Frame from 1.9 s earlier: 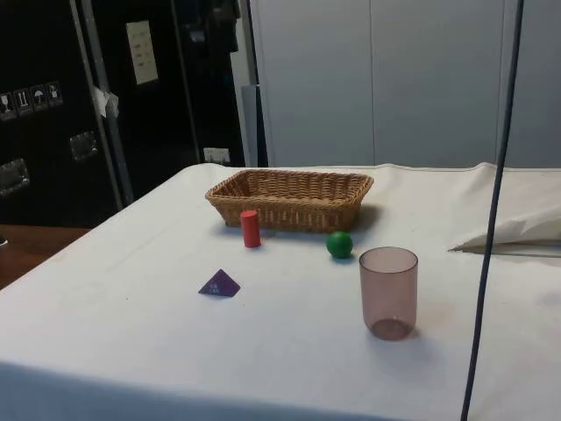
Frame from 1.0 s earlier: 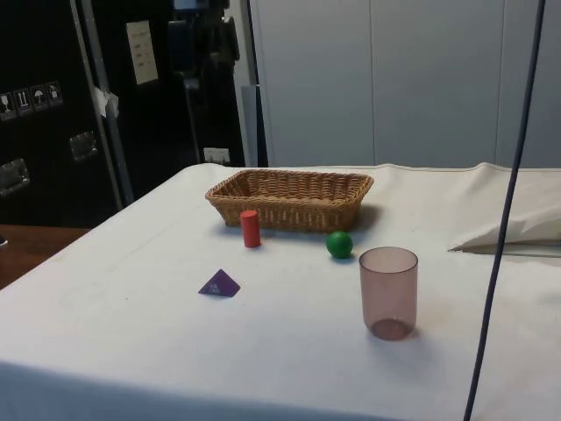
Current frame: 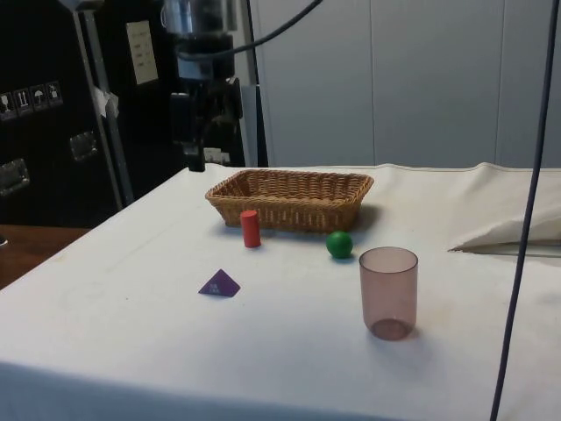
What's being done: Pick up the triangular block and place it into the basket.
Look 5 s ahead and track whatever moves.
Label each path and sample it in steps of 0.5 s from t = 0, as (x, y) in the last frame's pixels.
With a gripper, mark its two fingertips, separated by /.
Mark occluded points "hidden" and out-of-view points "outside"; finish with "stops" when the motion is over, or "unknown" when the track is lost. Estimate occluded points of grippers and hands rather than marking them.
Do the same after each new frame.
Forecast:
purple triangular block: (220, 285) (220, 285) (220, 285) (220, 285) (220, 285) (220, 285) (218, 277) (216, 261) (216, 226) (215, 192) (220, 181)
black robot gripper: (196, 169)/(230, 149) (192, 203)/(227, 182) (188, 240)/(224, 216) (195, 262)/(227, 235) (200, 277)/(228, 251) (204, 289)/(227, 265) (206, 282)/(223, 265) (208, 265)/(219, 255) (208, 229)/(219, 220) (206, 196)/(217, 187) (212, 184)/(223, 176)

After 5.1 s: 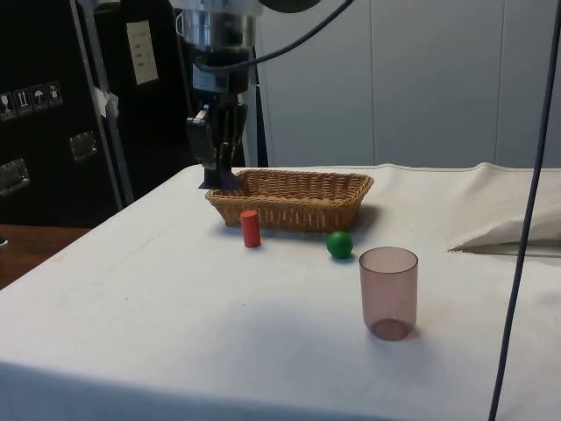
purple triangular block: (221, 180) (230, 171) (246, 161) (262, 153) (277, 146) (286, 141) (287, 146) (289, 162) (291, 182) (293, 194) (296, 195)
black robot gripper: (213, 182)/(224, 175) (223, 174)/(233, 167) (239, 164)/(248, 157) (256, 156)/(265, 149) (271, 148)/(279, 142) (280, 144)/(288, 138) (281, 149)/(288, 142) (284, 165)/(291, 158) (285, 185)/(292, 177) (284, 197)/(294, 187) (280, 199)/(295, 182)

